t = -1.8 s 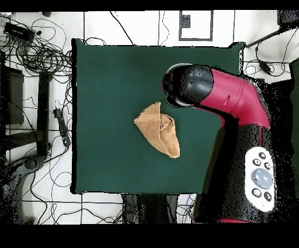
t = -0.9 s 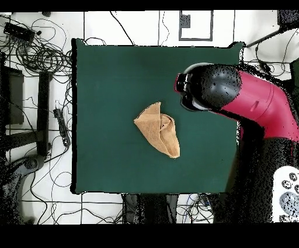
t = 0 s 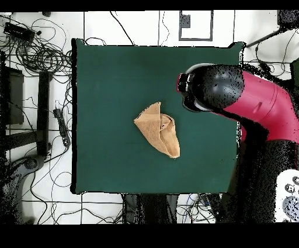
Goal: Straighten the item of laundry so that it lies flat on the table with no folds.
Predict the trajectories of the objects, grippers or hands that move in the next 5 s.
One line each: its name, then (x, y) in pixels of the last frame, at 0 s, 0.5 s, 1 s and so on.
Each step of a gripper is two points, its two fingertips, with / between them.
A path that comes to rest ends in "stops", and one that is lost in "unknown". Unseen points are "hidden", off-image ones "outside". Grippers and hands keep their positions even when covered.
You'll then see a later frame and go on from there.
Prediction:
gripper: (192, 84)/(204, 86) (194, 84)/(206, 87) (195, 84)/(207, 87) (195, 85)/(207, 87) (194, 86)/(206, 89) (193, 89)/(205, 92) (191, 90)/(203, 92) (189, 93)/(201, 95) (189, 93)/(201, 95) (189, 94)/(200, 96) (187, 96)/(198, 98)

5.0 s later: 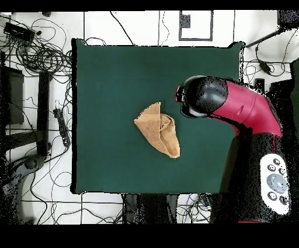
gripper: (187, 96)/(198, 98) (187, 94)/(198, 96) (185, 91)/(195, 93) (178, 92)/(189, 93) (173, 90)/(184, 91) (172, 85)/(182, 86) (169, 82)/(179, 82) (164, 81)/(175, 81) (162, 82)/(173, 82) (162, 83)/(172, 84) (159, 82)/(169, 82)

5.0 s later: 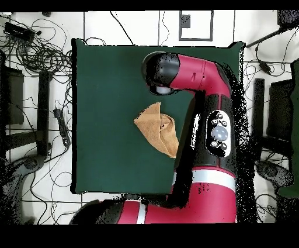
gripper: (159, 82)/(169, 82) (154, 80)/(165, 80) (154, 80)/(164, 80) (154, 79)/(165, 80) (157, 78)/(168, 79) (160, 75)/(171, 76) stops

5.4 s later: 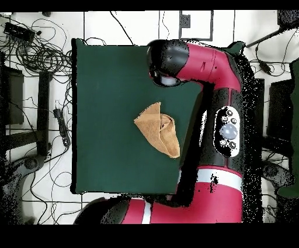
gripper: (162, 74)/(173, 74) (165, 75)/(176, 76) (164, 78)/(175, 79) (165, 78)/(176, 79) (185, 81)/(196, 83) (200, 80)/(211, 83) (194, 78)/(205, 80) (184, 77)/(195, 78) (182, 76)/(193, 78) (176, 76)/(187, 77) (171, 75)/(182, 76)

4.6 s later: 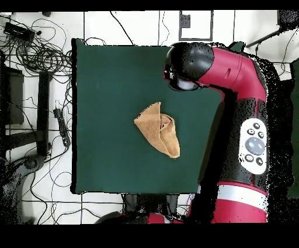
gripper: (176, 76)/(187, 77) (171, 75)/(182, 76) (171, 75)/(182, 76) (168, 75)/(179, 76) (164, 75)/(175, 76) (162, 75)/(173, 75) (161, 75)/(172, 75) (156, 74)/(168, 75) stops

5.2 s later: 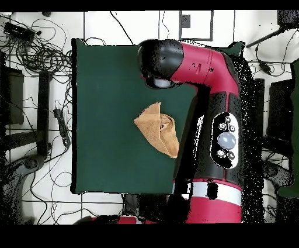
gripper: (156, 74)/(167, 74) (160, 74)/(171, 75) (160, 74)/(171, 75) (160, 74)/(171, 75) (160, 74)/(171, 75) (160, 75)/(171, 76) (161, 74)/(172, 75) (160, 77)/(171, 77) (159, 79)/(170, 79) (160, 79)/(170, 79) (161, 76)/(172, 77)

